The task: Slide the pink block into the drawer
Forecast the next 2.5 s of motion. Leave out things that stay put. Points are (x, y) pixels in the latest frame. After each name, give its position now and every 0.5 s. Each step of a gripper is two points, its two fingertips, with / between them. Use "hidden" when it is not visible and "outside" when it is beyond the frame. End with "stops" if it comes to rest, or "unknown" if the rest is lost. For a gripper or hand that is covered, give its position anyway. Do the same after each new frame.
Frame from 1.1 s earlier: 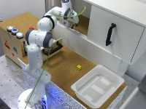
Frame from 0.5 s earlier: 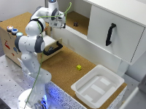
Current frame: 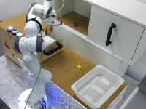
gripper: (51, 24)/(42, 24) (45, 23)/(37, 23) (44, 22)/(36, 22) (36, 18)/(28, 19) (33, 18)/(25, 20) (32, 20)/(26, 21)

